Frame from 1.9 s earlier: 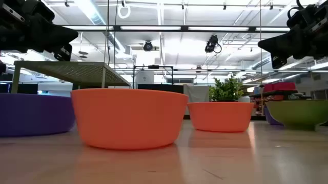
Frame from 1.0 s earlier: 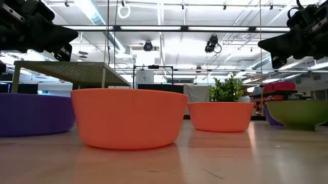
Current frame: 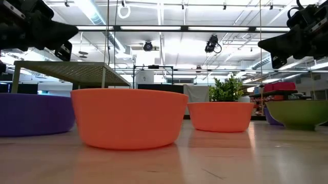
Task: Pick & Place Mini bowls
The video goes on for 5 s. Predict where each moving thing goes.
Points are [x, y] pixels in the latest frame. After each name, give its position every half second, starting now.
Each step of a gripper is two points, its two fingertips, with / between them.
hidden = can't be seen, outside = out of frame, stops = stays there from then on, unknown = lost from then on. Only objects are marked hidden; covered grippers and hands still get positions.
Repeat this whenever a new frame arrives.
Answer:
purple bowl: [34, 114] [34, 114] [34, 114] [34, 114] [34, 114] [34, 114] [34, 114] [34, 114] [43, 95] [54, 71] [65, 47]
robot's left gripper: [77, 30]/[76, 29] outside outside [5, 36]/outside outside [12, 96]/outside [28, 96]/[16, 99] [26, 105]/[15, 108] [22, 110]/[11, 113] [20, 109]/[15, 110] [67, 26]/[66, 26]

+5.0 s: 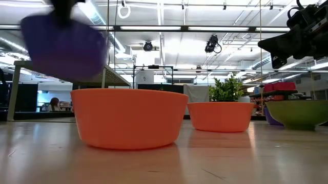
purple bowl: [65, 47] [122, 19] [93, 55] [89, 63] hidden hidden hidden hidden hidden hidden hidden
robot's left gripper: [67, 26]/[66, 26] [127, 11]/[127, 11] [102, 51]/[102, 51] [97, 63]/[97, 63] [98, 64]/[99, 64] [99, 69]/[99, 69] [95, 69]/[98, 69] [97, 51]/[103, 50] [137, 26]/[140, 19] [144, 83]/[144, 83] [144, 98]/[145, 99]

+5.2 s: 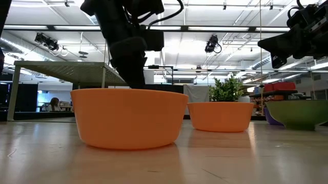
green bowl: hidden hidden hidden [166, 68] [134, 40] [103, 44] [81, 52] [74, 53] [72, 53] [70, 53] [64, 54]
robot's left gripper: [144, 98]/[145, 98] [145, 104]/[146, 105] [150, 102]/[150, 102] [174, 56]/[174, 56] [143, 19]/[143, 19] [112, 36]/[112, 36] [91, 45]/[91, 45] [84, 47]/[84, 47] [82, 48]/[82, 48] [82, 48]/[82, 48] [72, 52]/[72, 52]

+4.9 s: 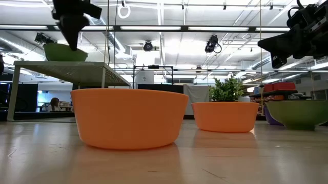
orange bowl: [225, 117] [225, 117] [225, 117] [225, 117] [225, 117] [225, 117] [225, 117] [223, 116] [217, 116] [209, 110] [189, 69]
robot's left gripper: [74, 50]/[74, 50] [68, 52]/[69, 52] [67, 51]/[69, 53] [66, 50]/[69, 53] [64, 48]/[69, 51] [103, 16]/[110, 8] [171, 28]/[177, 22] [215, 102]/[222, 100] [216, 109]/[220, 109] [221, 106]/[221, 106] [203, 61]/[203, 61]

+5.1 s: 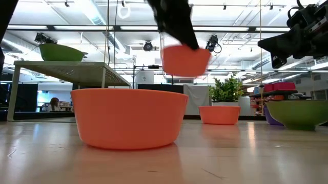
orange bowl: [186, 61] [133, 34] [127, 31] [122, 30] [114, 45] [108, 58] [106, 64] [104, 65] stops
robot's left gripper: [195, 48]/[196, 48] [144, 28]/[144, 28] [137, 26]/[137, 26] [136, 22]/[136, 22] [121, 31]/[121, 31] [122, 50]/[123, 49] [120, 56]/[120, 56] [116, 58]/[117, 58] [113, 58]/[119, 58] [144, 21]/[148, 17] [174, 28]/[176, 25]

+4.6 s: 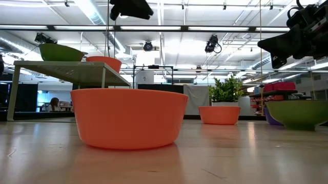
robot's left gripper: [150, 16]/[153, 12] [184, 25]/[187, 22] [256, 31]/[263, 22] outside outside outside [153, 9]/[153, 8] [142, 16]/[142, 15] [142, 16]/[142, 15] stops
robot's right gripper: [259, 44]/[259, 44] [259, 44]/[259, 44] [259, 44]/[259, 44] [259, 44]/[259, 44] [259, 44]/[259, 44] [259, 44]/[259, 44] [260, 23]/[260, 24] [287, 1]/[285, 2] outside/[326, 27] outside outside/[311, 92]

